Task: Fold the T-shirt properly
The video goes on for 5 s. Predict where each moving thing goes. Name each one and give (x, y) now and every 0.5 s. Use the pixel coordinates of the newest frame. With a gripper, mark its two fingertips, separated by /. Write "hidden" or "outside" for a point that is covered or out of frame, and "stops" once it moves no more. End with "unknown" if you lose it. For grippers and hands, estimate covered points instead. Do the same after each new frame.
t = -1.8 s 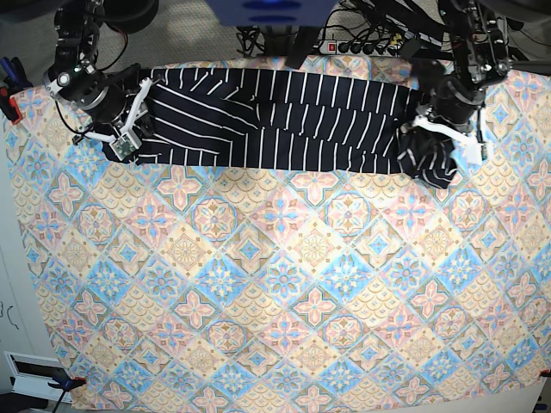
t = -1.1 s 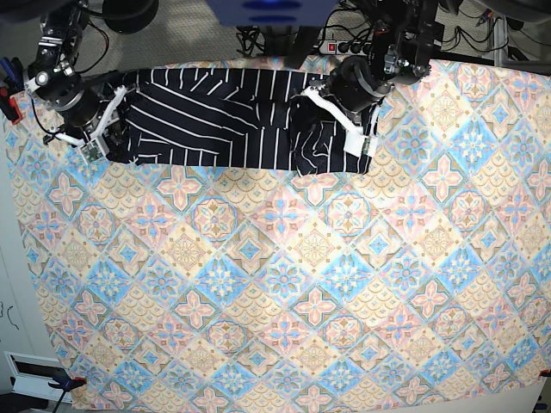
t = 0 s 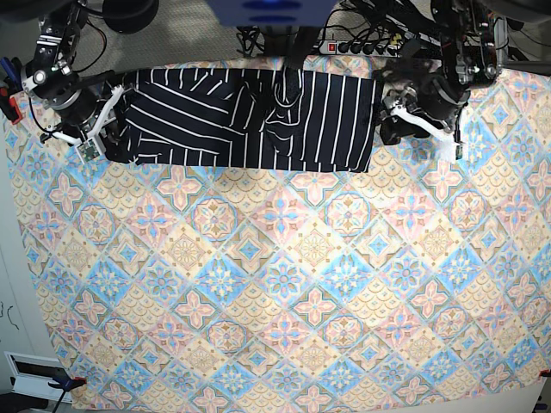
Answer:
navy white-striped T-shirt: (241, 119) (240, 120) (241, 120) (254, 121) (269, 121) (278, 121) (279, 120) (267, 126) (266, 131) (272, 136) (279, 141)
robot's left gripper: (403, 128)/(376, 130) (386, 119)/(360, 120) (360, 129)/(353, 129) (405, 129)/(399, 130) (403, 129)/(397, 130) (403, 127)/(397, 128) (403, 126)/(398, 127) (403, 126)/(397, 127) (368, 118)/(363, 119) (365, 122)/(360, 124) (366, 125)/(362, 126)
robot's right gripper: (112, 128)/(102, 133) (112, 128)/(102, 133) (112, 128)/(102, 133) (125, 102)/(111, 110) (161, 114)/(138, 130) (157, 113)/(136, 120) (168, 109)/(148, 114) (176, 113)/(174, 114) (131, 177)/(129, 178) (236, 157)/(234, 159) (263, 170)/(261, 172)

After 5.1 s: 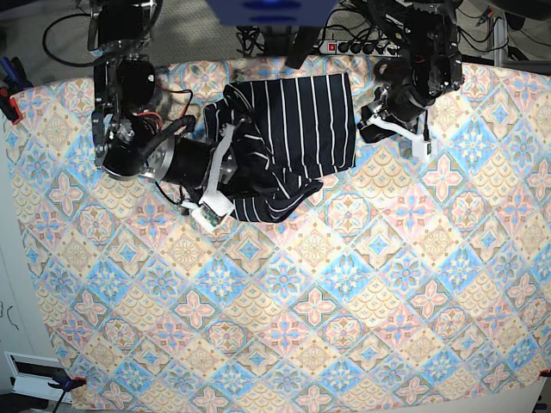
navy white-striped T-shirt: (280, 142) (272, 138) (271, 134) (274, 132) (281, 133) (282, 133) (277, 132) (273, 130) (272, 130) (281, 136) (281, 137)
robot's left gripper: (365, 124)/(361, 126) (366, 124)/(362, 126) (350, 147)/(346, 149) (331, 157)/(327, 159) (341, 150)/(338, 151) (357, 152)/(354, 154) stops
robot's right gripper: (266, 172)/(265, 175) (245, 163)/(243, 166) (241, 135)/(239, 137) (265, 132)/(264, 135) (293, 140)/(292, 143) (287, 135)/(285, 147) (247, 132)/(243, 149) (238, 126)/(233, 142) (223, 129)/(222, 131) (295, 172)/(294, 174) (303, 138)/(302, 158)

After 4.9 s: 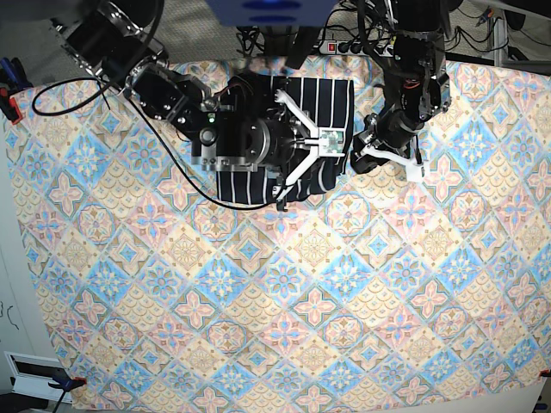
navy white-striped T-shirt: (283, 137) (274, 136) (273, 136) (271, 137) (271, 137) (270, 137) (270, 137) (270, 137) (270, 137) (272, 134) (274, 130)
robot's left gripper: (358, 152)/(354, 154) (357, 155)/(354, 157) (357, 155)/(354, 157) (357, 155)/(353, 157) (333, 163)/(330, 165) (326, 160)/(323, 162) (326, 159)/(323, 160) (333, 157)/(329, 159) (334, 157)/(330, 159) (351, 132)/(346, 133) (368, 111)/(354, 111)
robot's right gripper: (311, 144)/(310, 154) (274, 170)/(270, 187) (232, 112)/(223, 132) (263, 110)/(253, 131) (257, 108)/(248, 128) (255, 98)/(248, 119) (256, 94)/(250, 112) (264, 118)/(263, 122) (269, 106)/(268, 110) (226, 134)/(224, 138) (208, 145)/(206, 149)

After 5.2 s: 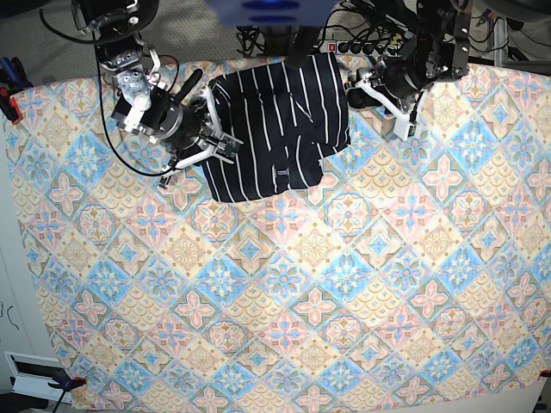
navy white-striped T-shirt: (275, 128) (251, 143) (227, 159) (213, 168) (213, 168) (213, 168) (214, 166) (218, 165) (228, 162) (232, 161) (226, 163)
robot's left gripper: (361, 93)/(347, 92) (323, 109)/(311, 109) (290, 147)/(287, 147) (285, 155)/(283, 156) (285, 155)/(283, 156) (285, 154)/(283, 155) (287, 154)/(285, 155) (293, 156)/(291, 156) (305, 158)/(303, 159) (346, 156)/(345, 157) (325, 146)/(324, 147)
robot's right gripper: (208, 146)/(206, 150) (208, 145)/(206, 149) (208, 146)/(206, 150) (234, 155)/(224, 178) (240, 142)/(231, 165) (225, 140)/(216, 162) (220, 161)/(219, 164) (252, 135)/(251, 138) (292, 131)/(291, 134) (272, 142)/(271, 145) (269, 151)/(268, 154)

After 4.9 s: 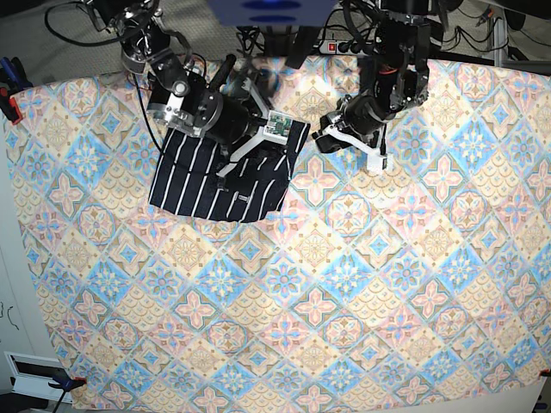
robot's left gripper: (322, 145)/(320, 145) (334, 146)/(332, 146) (333, 145)/(332, 146) (335, 148)/(333, 149) (335, 149)/(334, 149) (340, 153)/(339, 154) (324, 179)/(319, 180) (278, 189)/(262, 186) (265, 183)/(250, 181) (249, 170)/(235, 167) (235, 186)/(234, 186)
robot's right gripper: (268, 149)/(267, 152) (255, 173)/(254, 176) (196, 218)/(194, 220) (266, 165)/(264, 168) (275, 133)/(275, 135) (251, 117)/(251, 124) (231, 104)/(228, 120) (185, 119)/(177, 133) (182, 134)/(173, 147) (182, 138)/(173, 151) (170, 142)/(161, 155)

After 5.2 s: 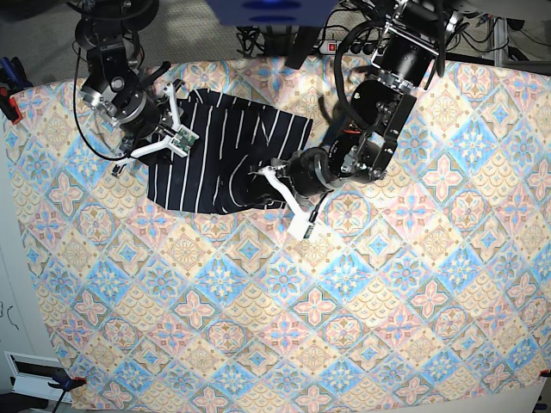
navy white-striped T-shirt: (226, 152) (226, 152) (226, 152) (226, 152) (226, 152) (226, 152) (228, 151) (228, 151) (234, 151) (244, 150) (254, 147)
robot's left gripper: (252, 190)/(251, 189) (262, 175)/(257, 174) (256, 174)/(238, 171) (256, 175)/(238, 172) (251, 173)/(233, 171) (237, 164)/(220, 158) (239, 156)/(238, 156) (242, 164)/(241, 163) (265, 168)/(264, 167) (297, 151)/(296, 151) (300, 150)/(299, 150)
robot's right gripper: (166, 144)/(157, 157) (168, 146)/(158, 159) (168, 146)/(158, 159) (168, 145)/(159, 158) (168, 146)/(158, 159) (167, 147)/(157, 160) (167, 143)/(157, 156) (154, 148)/(144, 161) (150, 154)/(137, 165) (167, 151)/(155, 164) (211, 174)/(201, 188)

